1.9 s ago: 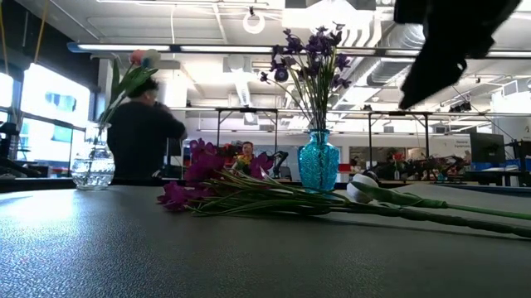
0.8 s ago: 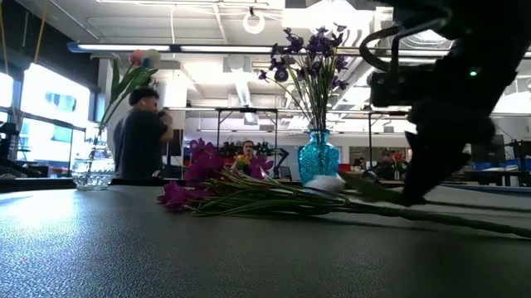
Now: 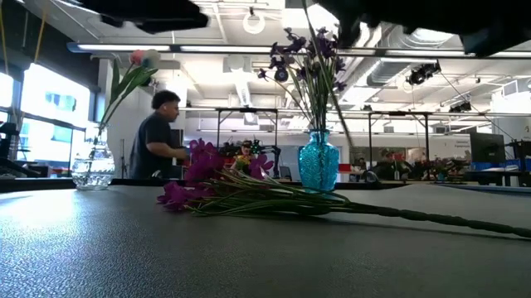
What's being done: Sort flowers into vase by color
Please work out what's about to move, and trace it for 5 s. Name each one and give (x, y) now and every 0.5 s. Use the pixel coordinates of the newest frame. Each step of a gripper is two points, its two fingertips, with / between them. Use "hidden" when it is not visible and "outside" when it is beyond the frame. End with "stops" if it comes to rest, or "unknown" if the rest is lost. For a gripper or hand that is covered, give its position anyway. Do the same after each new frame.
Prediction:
white tulip: (305, 8) (309, 8) hidden hidden hidden hidden (98, 8) (93, 14) (87, 22) (93, 35) (104, 54)
magenta flower bunch: (286, 192) (286, 192) (286, 192) (286, 192) (275, 192) (260, 192) (245, 191) stops
left gripper: (207, 22)/(200, 9) (285, 12)/(282, 0) (284, 17)/(283, 7) (284, 22)/(284, 14) (236, 26)/(236, 19) (175, 29)/(177, 24) (115, 32)/(118, 29) (100, 50)/(104, 46) (103, 56)/(108, 53) (111, 30)/(116, 28) (125, 41)/(130, 37)
right gripper: (314, 0)/(310, 0) (319, 0)/(314, 0) (312, 0)/(308, 0) (304, 0)/(302, 0) (300, 2)/(299, 1) (297, 5)/(296, 1) (294, 8)/(294, 2) (293, 6)/(294, 1) (294, 5)/(294, 0) (293, 23)/(294, 15) (294, 70)/(293, 42)

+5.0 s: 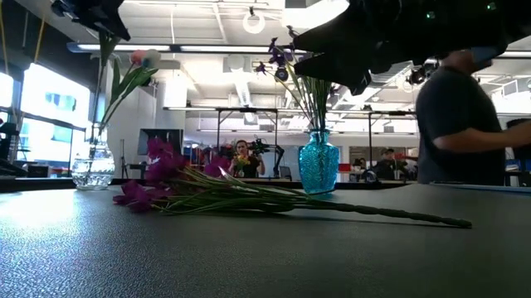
white tulip: (104, 54) (100, 58) (110, 86) (114, 95) stops
magenta flower bunch: (242, 191) (242, 191) (242, 191) (242, 191) (242, 191) (242, 191) (241, 190) (277, 188) (319, 188) (351, 189) (361, 186)
left gripper: (125, 41)/(130, 37) (121, 44)/(126, 41) (110, 63)/(125, 63) (95, 53)/(113, 52) (96, 34)/(108, 17) outside outside outside outside outside (163, 29)/(171, 16)
right gripper: (294, 70)/(293, 42) (294, 70)/(293, 42) (294, 72)/(294, 46) (297, 80)/(297, 57) (314, 93)/(312, 74) (313, 135)/(309, 122) (307, 184)/(302, 177) (345, 209)/(339, 206) (384, 208)/(377, 205) (407, 210)/(399, 206) (414, 209)/(405, 205)

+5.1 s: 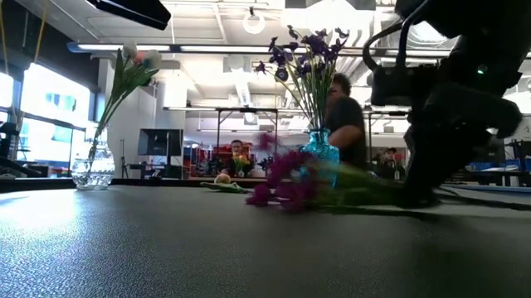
magenta flower bunch: (357, 184) (332, 58) (316, 19) (307, 37) (301, 54) (297, 70) (297, 73) (297, 76) stops
left gripper: (163, 29)/(171, 16) (162, 35)/(170, 23) (162, 35)/(171, 24) (164, 32)/(174, 20) (166, 29)/(177, 15) (168, 26)/(178, 11) (170, 30)/(180, 14) (174, 41)/(182, 26) (197, 38)/(201, 14) (204, 39)/(209, 15) (204, 39)/(209, 16)
right gripper: (411, 207)/(402, 204) (344, 82)/(341, 72) (313, 41)/(312, 30) (305, 56)/(305, 46) (299, 71)/(298, 62) (295, 84)/(294, 77) (303, 81)/(318, 75) (322, 67)/(320, 54) (308, 86)/(312, 76) (300, 85)/(302, 63) (302, 88)/(303, 67)

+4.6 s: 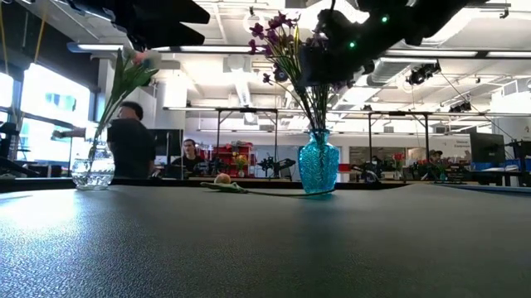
peach-pink tulip: (253, 188) (253, 188) (253, 188) (253, 188) (253, 188) (253, 188) (239, 188) (193, 185) (174, 189) (178, 189) (198, 189)
left gripper: (204, 40)/(210, 17) (204, 39)/(209, 16) (203, 39)/(209, 15) (194, 37)/(188, 14) (173, 32)/(137, 12) (165, 102)/(174, 83) (154, 121)/(165, 105) (144, 130)/(159, 120) (108, 160)/(128, 159) (113, 187)/(145, 180) (146, 189)/(178, 186)
right gripper: (300, 84)/(300, 58) (302, 90)/(304, 69) (305, 96)/(308, 81) (308, 99)/(312, 87) (313, 97)/(318, 84) (294, 185)/(302, 181) (294, 195)/(293, 191) (267, 190)/(267, 186) (236, 182)/(251, 179) (272, 161)/(271, 156) (278, 169)/(274, 165)

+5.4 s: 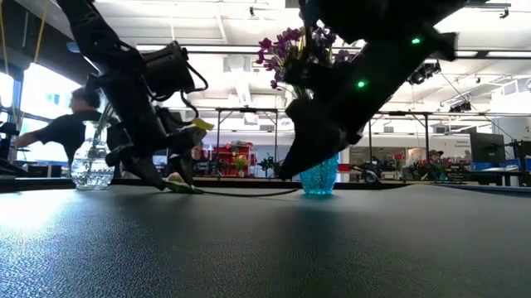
peach-pink tulip: (212, 188) (212, 188) (189, 186) (184, 185) (183, 185) (174, 179) (181, 107) (167, 52) (150, 32) (131, 35) (115, 55)
left gripper: (163, 189)/(190, 185) (164, 189)/(191, 185) (164, 158)/(190, 154) (165, 166)/(186, 162) (166, 182)/(181, 180) (173, 181)/(182, 179) (191, 102)/(197, 98) (161, 55)/(169, 49) (140, 40)/(148, 31) (123, 47)/(131, 34) (116, 60)/(123, 43)
right gripper: (283, 180)/(278, 175) (281, 189)/(295, 187) (245, 160)/(243, 155) (248, 151)/(243, 146) (261, 147)/(256, 142) (275, 135)/(271, 129) (283, 109)/(278, 103) (262, 102)/(258, 95) (249, 94)/(245, 87) (241, 85)/(237, 78) (238, 82)/(234, 75)

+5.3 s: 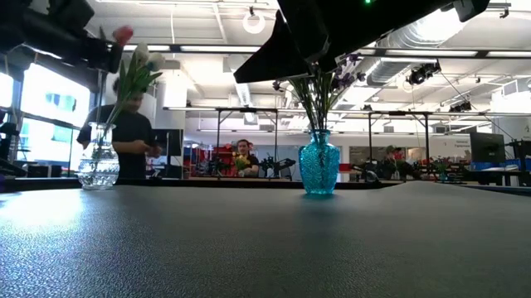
peach-pink tulip: (106, 73) (108, 83) (109, 89) stops
dark purple flower bunch: hidden hidden hidden hidden hidden hidden (4, 180) (34, 158) (144, 86) (220, 43) (243, 37)
left gripper: (114, 71)/(121, 51) (116, 40)/(134, 34) (116, 22)/(141, 24) outside outside outside outside outside (192, 62)/(201, 51) (215, 53)/(221, 42) (245, 41)/(247, 30)
right gripper: (237, 83)/(234, 75) (241, 84)/(238, 76) (276, 90)/(273, 80) (314, 121)/(310, 112) (318, 139)/(313, 131) (314, 136)/(309, 128) (309, 130)/(304, 122) (323, 136)/(317, 128) (302, 121)/(297, 102) (265, 89)/(261, 59) (243, 63)/(241, 29)

